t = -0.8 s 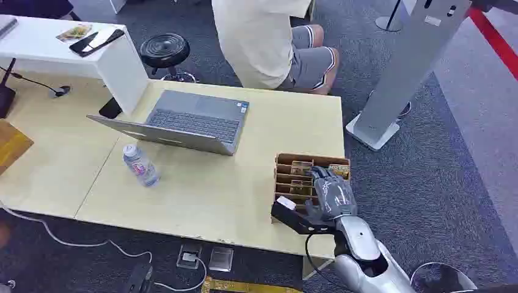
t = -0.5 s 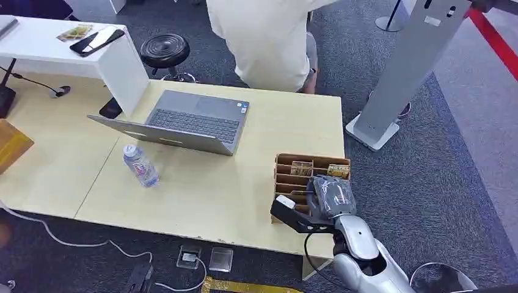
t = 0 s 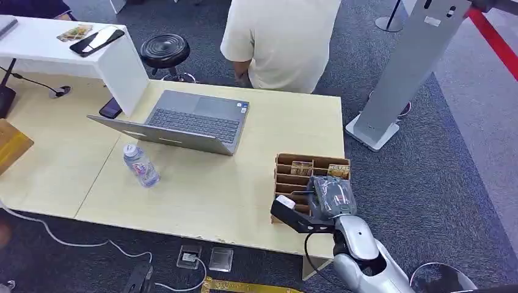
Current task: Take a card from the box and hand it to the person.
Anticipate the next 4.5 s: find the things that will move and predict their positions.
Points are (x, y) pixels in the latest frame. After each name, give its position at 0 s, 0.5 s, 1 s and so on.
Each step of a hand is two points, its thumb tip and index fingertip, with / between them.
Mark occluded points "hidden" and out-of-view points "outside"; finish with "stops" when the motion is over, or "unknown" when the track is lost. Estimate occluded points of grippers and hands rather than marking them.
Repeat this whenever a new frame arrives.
yellow printed card: (302, 193) (302, 193) (303, 191) (312, 174) (328, 150) (341, 126) (353, 122) (321, 114) (265, 103) hidden
five-fingered robot hand: (310, 194)/(312, 187) (311, 194)/(313, 187) (313, 191)/(314, 184) (324, 177)/(324, 168) (343, 156)/(343, 146) (357, 135)/(357, 122) (367, 132)/(369, 119) (359, 136)/(375, 112) (341, 141)/(375, 98) (341, 141)/(377, 98)
human hand: outside outside outside outside (180, 26)/(159, 26) (241, 80)/(222, 87) (306, 107)/(304, 115) (309, 110)/(312, 118) (256, 96)/(250, 107) outside

